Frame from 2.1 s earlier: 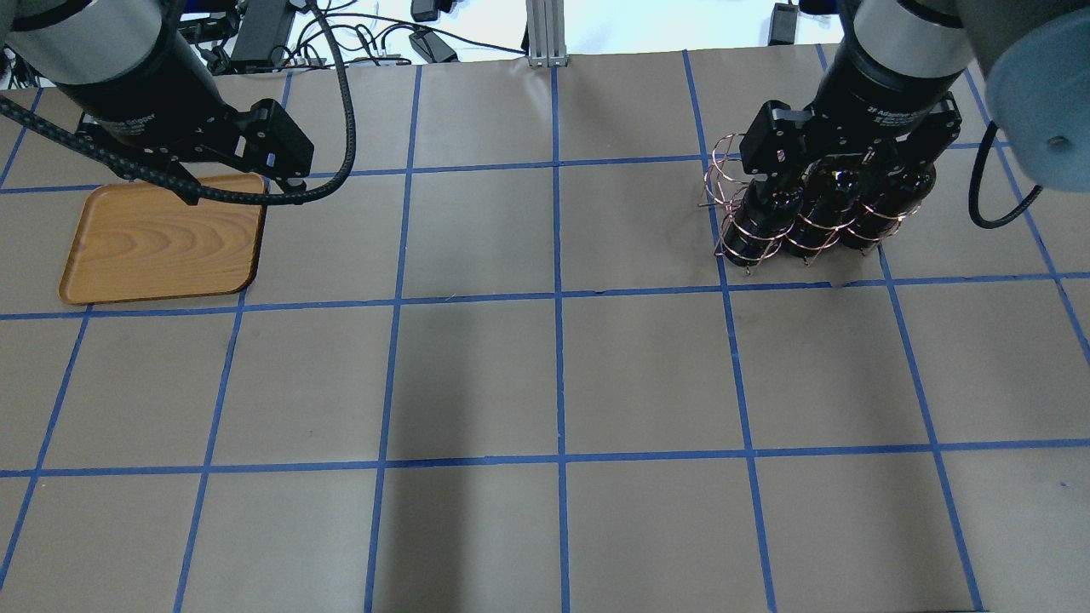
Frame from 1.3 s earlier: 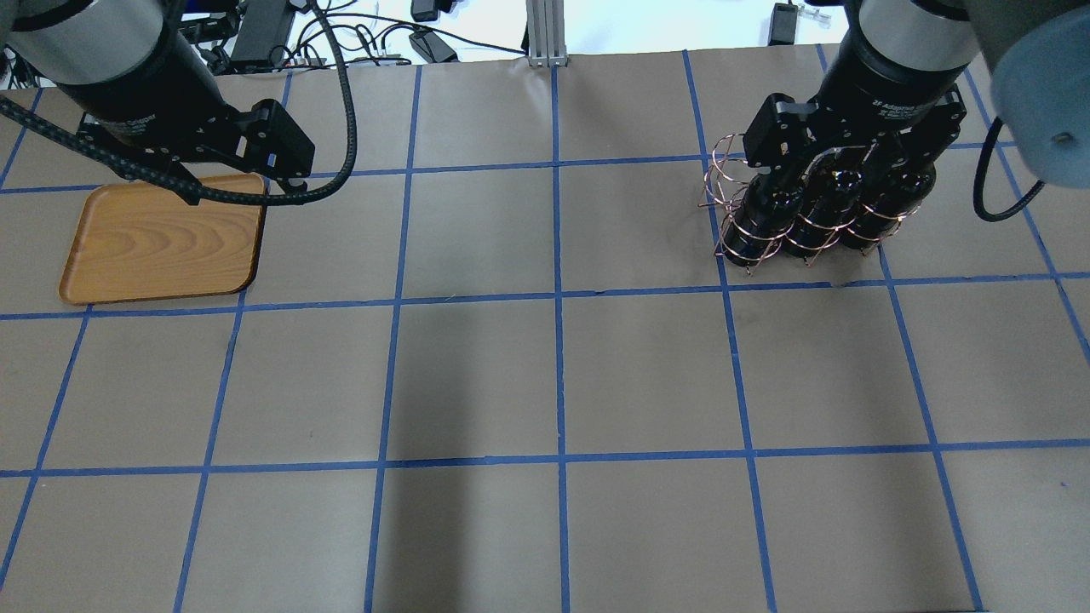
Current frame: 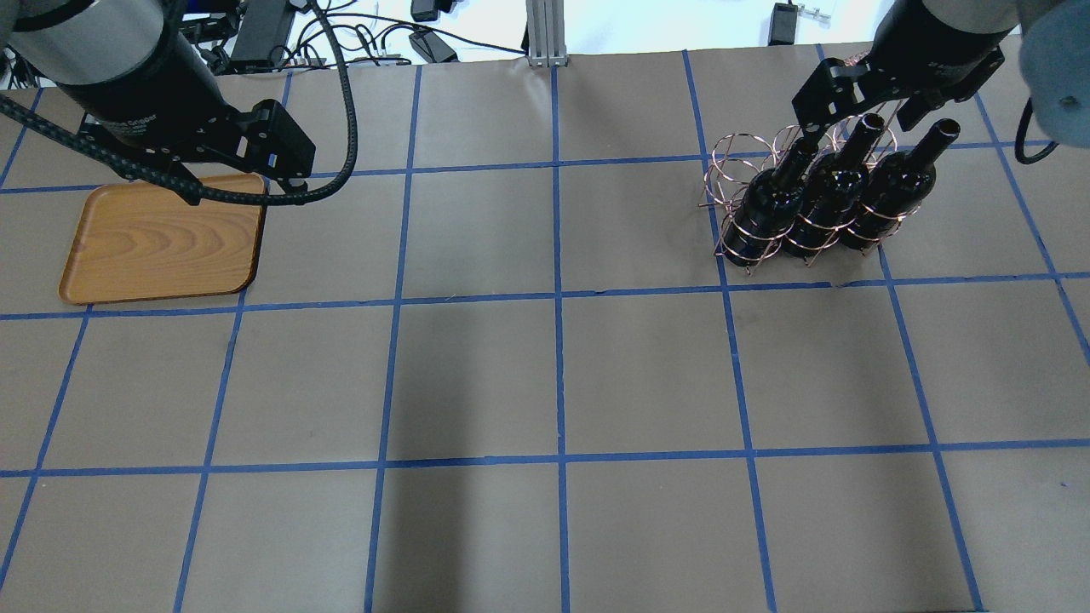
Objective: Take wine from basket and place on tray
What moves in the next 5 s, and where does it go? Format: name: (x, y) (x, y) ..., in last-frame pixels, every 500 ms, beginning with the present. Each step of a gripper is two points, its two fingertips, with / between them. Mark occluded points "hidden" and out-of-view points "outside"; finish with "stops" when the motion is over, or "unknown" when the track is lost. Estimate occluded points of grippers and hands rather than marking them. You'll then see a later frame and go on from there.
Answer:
robot's right gripper: (810, 137)/(897, 123) (831, 126)/(906, 105) (833, 135)/(894, 111) (844, 149)/(904, 127) (834, 158)/(889, 141) (835, 160)/(885, 146) (833, 164)/(881, 152) (834, 166)/(876, 155) (840, 165)/(876, 155) (838, 163)/(873, 154) (843, 160)/(866, 154)

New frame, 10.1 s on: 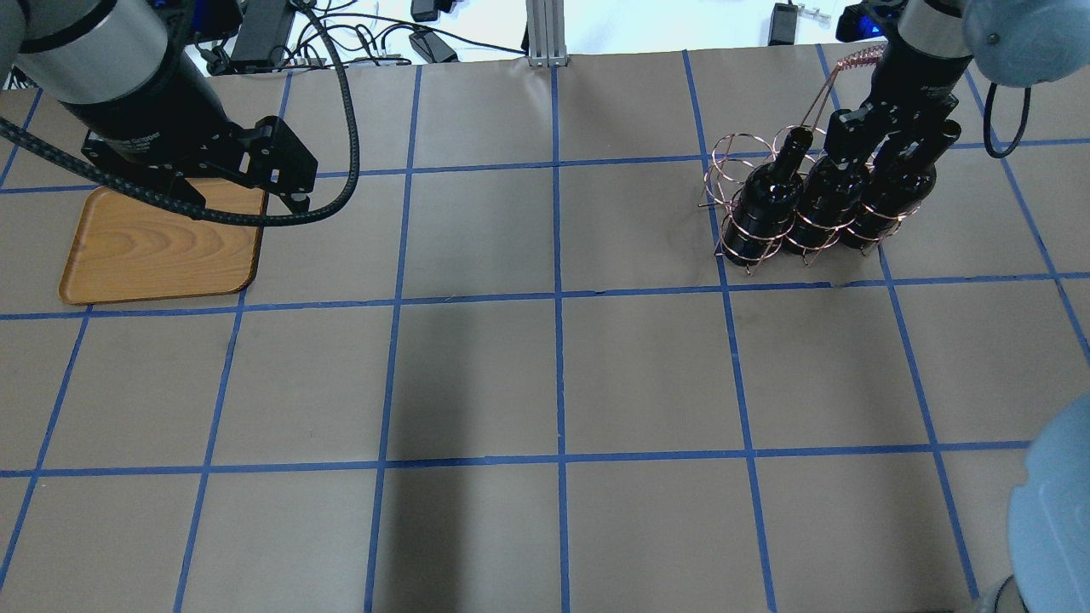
dark wine bottle: (829, 191) (829, 191) (829, 191) (829, 191) (829, 191) (829, 191) (844, 179) (869, 162) (803, 174) (733, 187) (612, 230)
robot's right gripper: (838, 176)/(880, 166) (844, 173)/(882, 163) (842, 164)/(878, 155) (844, 162)/(872, 154) (846, 160)/(869, 154) (847, 160)/(870, 154) (858, 145)/(882, 138) (900, 128)/(929, 120) (865, 117)/(899, 109) (737, 150)/(772, 146) (598, 191)/(630, 190)

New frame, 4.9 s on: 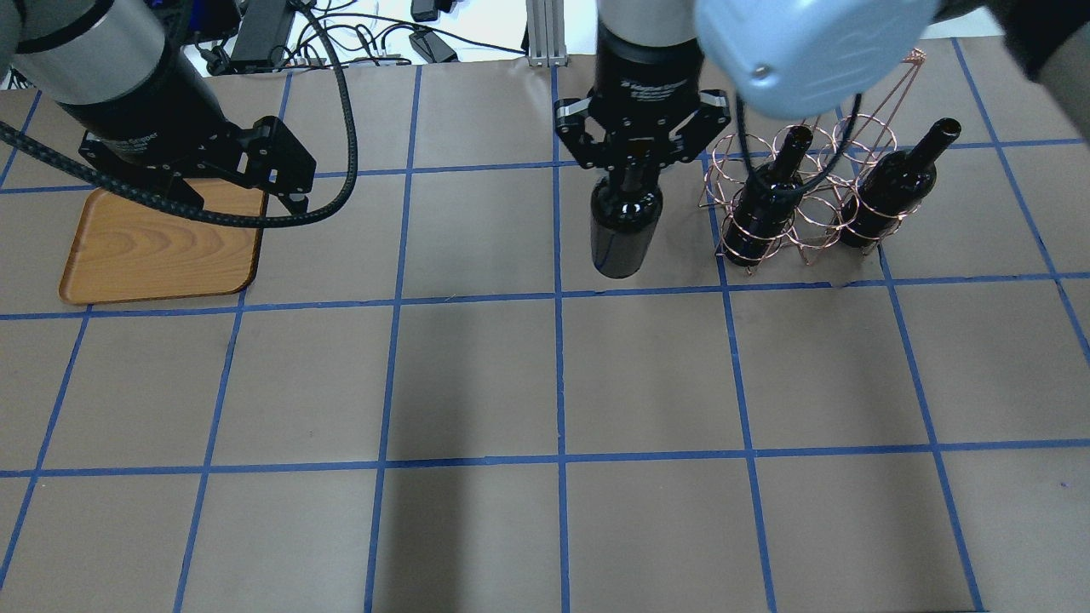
dark wine bottle: (625, 225) (536, 258) (501, 299) (489, 337) (484, 371) stops
robot's left gripper: (202, 210)/(299, 209) (199, 209)/(296, 207) (195, 206)/(293, 204) (195, 205)/(292, 204) (195, 206)/(293, 204) (195, 206)/(292, 204) (195, 208)/(293, 206) (217, 218)/(312, 213) (314, 248)/(406, 241) (404, 297)/(489, 278) (427, 332)/(506, 312)
robot's right gripper: (617, 186)/(650, 184) (516, 225)/(545, 226) (485, 273)/(512, 276) (467, 320)/(494, 323) (462, 347)/(489, 350) (446, 341)/(505, 347) (467, 289)/(548, 298) (617, 179)/(701, 183) (713, 149)/(801, 144) (687, 141)/(774, 142) (662, 142)/(746, 142)

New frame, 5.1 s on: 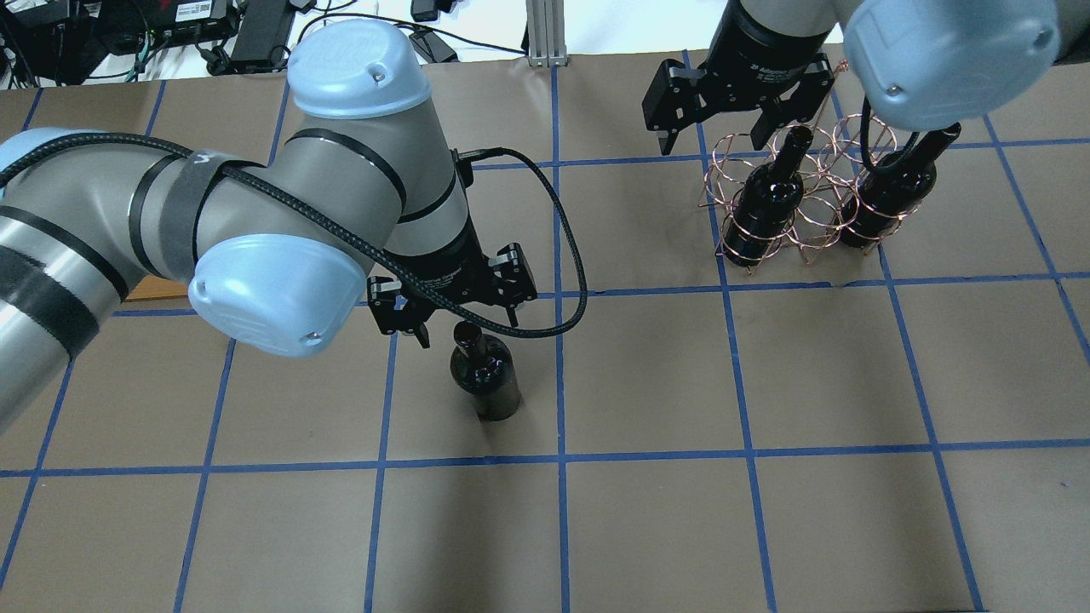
dark wine bottle: (485, 373) (485, 373) (487, 373) (492, 372) (479, 334) (455, 275) (355, 224) (237, 205) (173, 203) (144, 206) (145, 206)
robot's left gripper: (427, 334)/(506, 314) (430, 342)/(507, 322) (439, 346)/(506, 329) (457, 347)/(500, 336) (464, 343)/(491, 336) (435, 271)/(464, 265) (304, 189)/(332, 183) (155, 160)/(182, 158) (75, 171)/(99, 174) (59, 167)/(81, 171) (58, 171)/(83, 177)
robot's right gripper: (667, 147)/(751, 143) (698, 169)/(786, 156) (713, 175)/(805, 166) (723, 174)/(816, 168) stops

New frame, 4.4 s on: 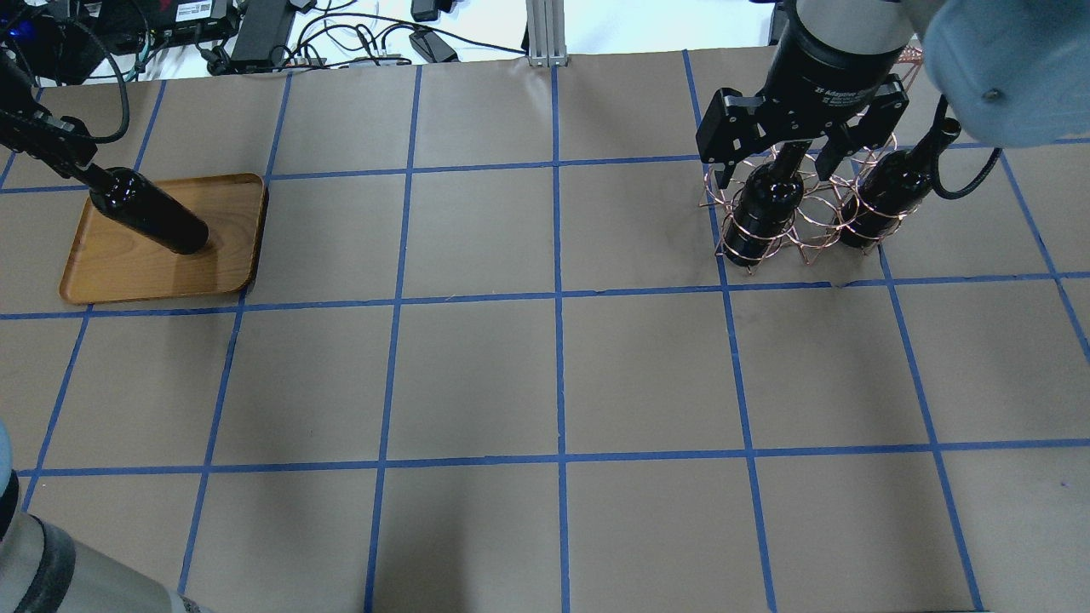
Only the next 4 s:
robot's left gripper: (59, 166)/(81, 171) (59, 171)/(82, 176) (34, 166)/(86, 176) (41, 163)/(107, 169) (162, 142)/(244, 140) (256, 156)/(342, 154) (244, 142)/(332, 139) (198, 155)/(284, 151) (186, 170)/(276, 165)

